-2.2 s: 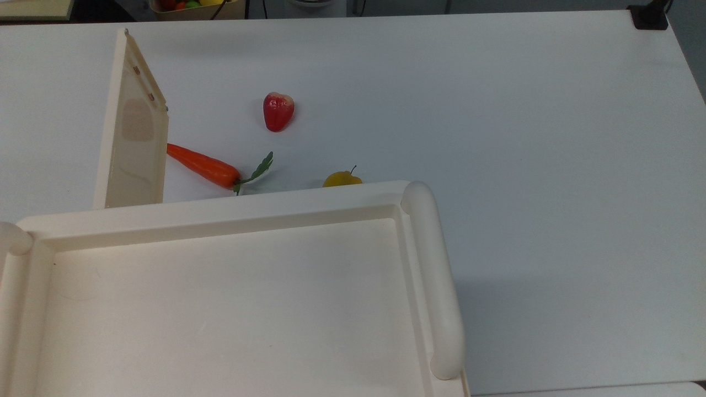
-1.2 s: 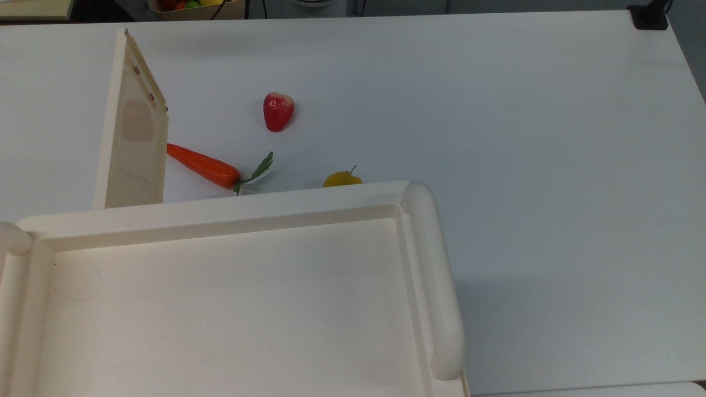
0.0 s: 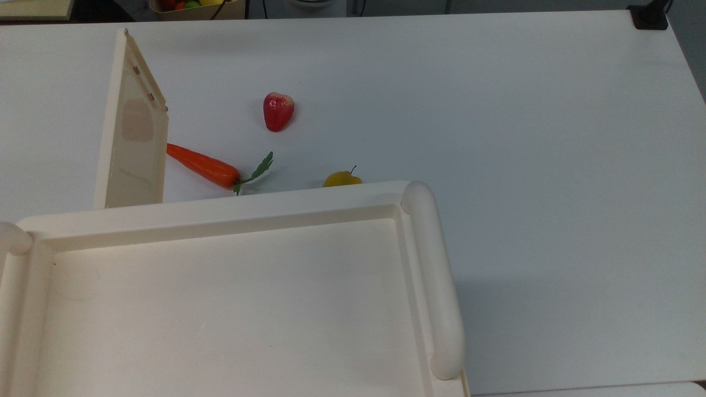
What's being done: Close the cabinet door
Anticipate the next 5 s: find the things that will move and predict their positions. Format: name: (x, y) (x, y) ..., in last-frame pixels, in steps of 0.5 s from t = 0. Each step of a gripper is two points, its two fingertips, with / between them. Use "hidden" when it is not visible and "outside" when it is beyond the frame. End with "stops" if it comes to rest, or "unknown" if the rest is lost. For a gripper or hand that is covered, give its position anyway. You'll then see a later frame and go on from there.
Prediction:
black Robotiq gripper: outside outside outside outside outside outside (0, 68)/(5, 67) (1, 89)/(5, 88) (11, 103)/(20, 103) (46, 122)/(54, 121) (94, 141)/(102, 140)

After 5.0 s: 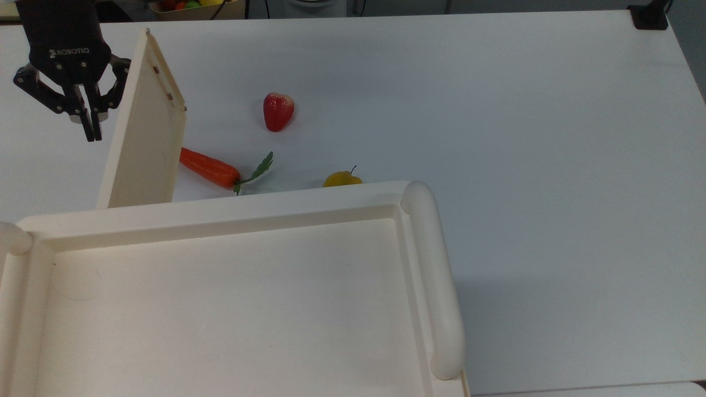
cream plastic cabinet door: (147, 148) (163, 151) (189, 159) (220, 178) (241, 204) (247, 217) hidden hidden hidden hidden hidden
black Robotiq gripper: (90, 140)/(98, 139) (129, 149)/(142, 147) (176, 155)/(189, 152) (230, 165)/(243, 162) (278, 192)/(297, 189) (302, 211)/(322, 208) (317, 221)/(338, 219) (320, 219)/(342, 217) (323, 219)/(345, 217) (306, 181)/(325, 178) (264, 87)/(275, 85)

